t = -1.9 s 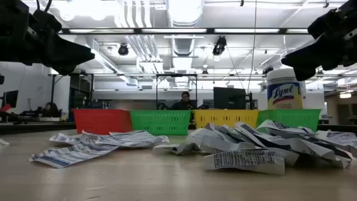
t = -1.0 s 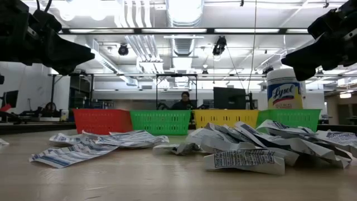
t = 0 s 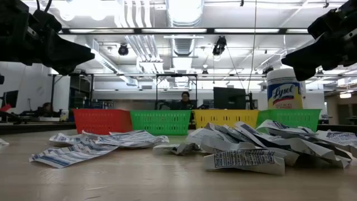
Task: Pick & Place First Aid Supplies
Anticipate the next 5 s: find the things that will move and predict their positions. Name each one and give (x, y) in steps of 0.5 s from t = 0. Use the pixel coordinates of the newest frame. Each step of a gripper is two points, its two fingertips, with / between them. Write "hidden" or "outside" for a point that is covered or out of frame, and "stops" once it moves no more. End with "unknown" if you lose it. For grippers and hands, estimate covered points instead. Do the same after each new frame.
robot's right gripper: (286, 59)/(283, 62) (286, 59)/(282, 62) (285, 59)/(282, 62) (286, 59)/(282, 62) (285, 59)/(283, 62) (286, 59)/(283, 61) (286, 59)/(283, 61) (295, 49)/(291, 51) (306, 39)/(300, 43) (290, 54)/(284, 57) (271, 79)/(265, 82)

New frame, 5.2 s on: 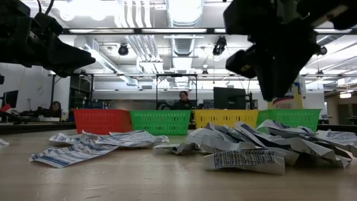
robot's right gripper: (277, 97)/(269, 100) (271, 118)/(258, 118) (268, 132)/(256, 130) (267, 136)/(258, 134) (270, 142)/(262, 140) (269, 147)/(267, 146) (259, 142)/(259, 142) (252, 136)/(252, 136) (251, 132)/(251, 132) (252, 127)/(247, 126) (253, 136)/(242, 133)

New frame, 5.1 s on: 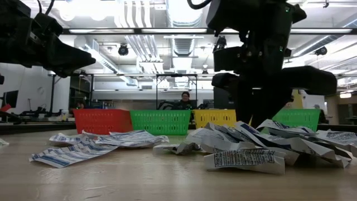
small gray packet: hidden hidden hidden hidden (245, 73) (270, 78) hidden hidden hidden hidden hidden
robot's right gripper: (251, 136)/(242, 133) (253, 143)/(246, 141) (241, 135)/(241, 135) (217, 83)/(217, 83) (239, 72)/(239, 72) (267, 77)/(267, 77) (270, 95)/(270, 95) (274, 116)/(274, 116) (274, 115)/(274, 114) (273, 109)/(273, 106) (275, 82)/(274, 83)

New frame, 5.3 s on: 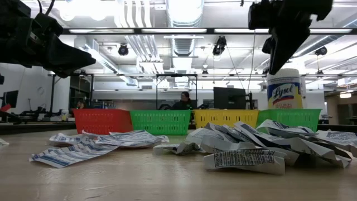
small crinkled packet: (304, 131) (304, 131) (304, 131) (304, 131) (304, 131) (304, 131) (304, 131) (306, 128) (308, 125) (294, 104) (275, 78)
white gauze packet with blue print: (286, 130) (286, 130) (286, 130) (286, 130) (286, 130) (286, 130) (286, 130) (296, 130) (306, 130) stops
robot's right gripper: (274, 71)/(272, 74) (297, 79)/(292, 82) (326, 123)/(312, 125) (316, 116)/(299, 120) (313, 121)/(300, 123) (310, 130)/(299, 131) (306, 132)/(297, 133) (308, 141)/(302, 141) (308, 145)/(307, 145) (301, 116)/(301, 116) (282, 81)/(282, 81)

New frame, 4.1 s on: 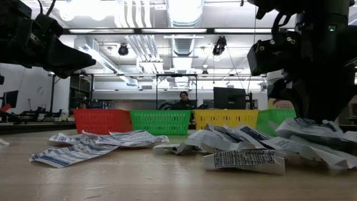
small crinkled packet: (308, 124) (290, 99) (272, 73) (272, 90) (283, 103) hidden hidden hidden hidden hidden hidden
robot's right gripper: (309, 144)/(308, 144) (301, 109)/(301, 109) (276, 78)/(276, 78) (275, 95)/(275, 95) (287, 112)/(287, 112) (284, 113)/(283, 112) (266, 86)/(265, 87) (239, 25)/(236, 32) outside/(313, 9) (318, 57)/(301, 61) (251, 90)/(243, 94)

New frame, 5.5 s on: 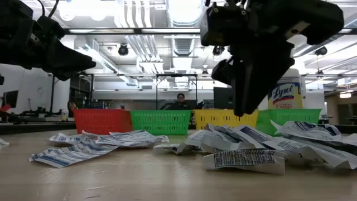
white gauze packet with blue print: (308, 131) (308, 131) (308, 131) (309, 132) (310, 133) (310, 133) (316, 134) stops
robot's right gripper: (246, 111)/(239, 113) (251, 120)/(244, 121) (251, 130)/(246, 129) (251, 135)/(246, 134) (252, 129)/(247, 128) (258, 137)/(252, 136) (260, 141)/(255, 140) (268, 143)/(262, 141) (271, 138)/(266, 136) (271, 126)/(264, 125) (266, 125)/(262, 126)

